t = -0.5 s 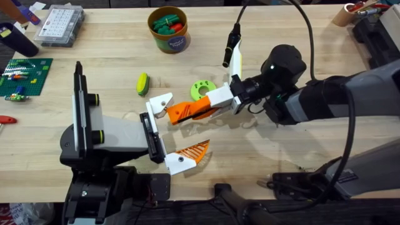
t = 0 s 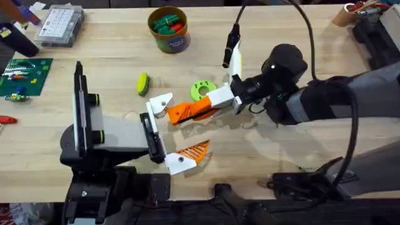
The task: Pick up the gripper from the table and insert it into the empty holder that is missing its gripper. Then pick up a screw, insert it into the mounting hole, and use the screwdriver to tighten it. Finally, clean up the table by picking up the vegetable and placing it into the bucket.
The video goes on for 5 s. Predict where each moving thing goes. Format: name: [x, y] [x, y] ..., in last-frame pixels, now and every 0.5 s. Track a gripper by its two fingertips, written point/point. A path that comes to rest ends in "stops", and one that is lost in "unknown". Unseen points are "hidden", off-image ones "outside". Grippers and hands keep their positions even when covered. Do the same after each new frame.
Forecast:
orange gripper finger: [186, 112] [185, 111] [184, 110] [184, 108] [182, 108] [179, 107] [176, 105] stops
left gripper: [209, 140]/[172, 96] [209, 140]/[172, 96] [209, 139]/[172, 96] [209, 139]/[172, 96] [209, 138]/[171, 95] [209, 137]/[170, 94] [209, 137]/[175, 96] [209, 136]/[193, 101] stops
right gripper: [190, 109]/[193, 119] [190, 108]/[192, 118] [189, 107]/[192, 117] [188, 105]/[191, 116] [186, 105]/[188, 116] [183, 104]/[186, 114] [178, 101]/[181, 112] [174, 100]/[177, 111] [173, 100]/[177, 110] [172, 98]/[178, 111] [171, 96]/[179, 113]

